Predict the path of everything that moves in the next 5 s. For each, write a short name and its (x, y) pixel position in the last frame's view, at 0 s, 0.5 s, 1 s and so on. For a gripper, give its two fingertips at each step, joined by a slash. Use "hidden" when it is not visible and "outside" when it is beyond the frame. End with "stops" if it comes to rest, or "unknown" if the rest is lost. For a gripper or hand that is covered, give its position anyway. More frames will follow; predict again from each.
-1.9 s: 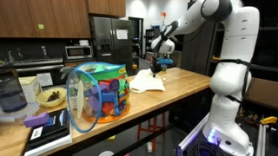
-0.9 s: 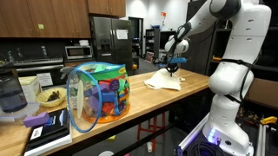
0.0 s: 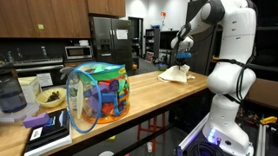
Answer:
cream cloth tote bag: (175, 74) (175, 72) (166, 70) (151, 66) (143, 65) (152, 67) (170, 68) (173, 70) (158, 74) (144, 78) (138, 84)
gripper: (180, 69)/(180, 69) (178, 67)/(178, 67) (163, 62)/(163, 62) (150, 56)/(150, 56) (142, 55)/(142, 55) (151, 56)/(151, 56) (172, 59)/(172, 59) (177, 60)/(177, 60) (159, 68)/(159, 68) (143, 71)/(143, 71) (136, 78)/(136, 78)

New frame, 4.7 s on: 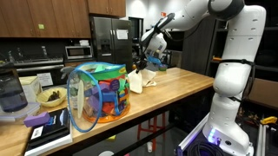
cream cloth tote bag: (138, 80) (139, 88) (149, 90) (159, 88) (169, 84) (175, 79) (169, 76) (158, 74) (148, 71) (136, 73) (129, 78)
gripper: (137, 73)/(137, 73) (141, 82)/(141, 82) (159, 87)/(159, 87) (170, 89)/(170, 89) (179, 84)/(179, 84) (185, 77)/(184, 77) (175, 69)/(174, 70) (160, 66)/(160, 66) (148, 65)/(147, 65) (135, 67)/(135, 67) (127, 72)/(127, 72)

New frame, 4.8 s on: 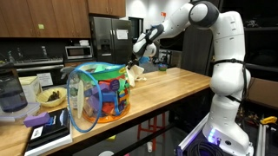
cream cloth tote bag: (129, 75) (129, 81) (141, 83) (156, 82) (168, 80) (170, 77) (157, 74) (150, 73) (149, 73) (143, 73) (137, 79)
gripper: (129, 69)/(129, 69) (131, 75)/(131, 75) (149, 78)/(148, 78) (166, 80)/(166, 80) (180, 80)/(180, 80) (176, 73)/(176, 73) (161, 67)/(161, 67) (151, 64)/(151, 64) (150, 66)/(150, 66) (145, 66)/(145, 66) (133, 69)/(133, 69)

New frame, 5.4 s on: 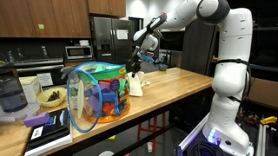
cream cloth tote bag: (131, 84) (141, 87) stops
gripper: (133, 77)/(133, 77) (147, 81)/(147, 81) stops

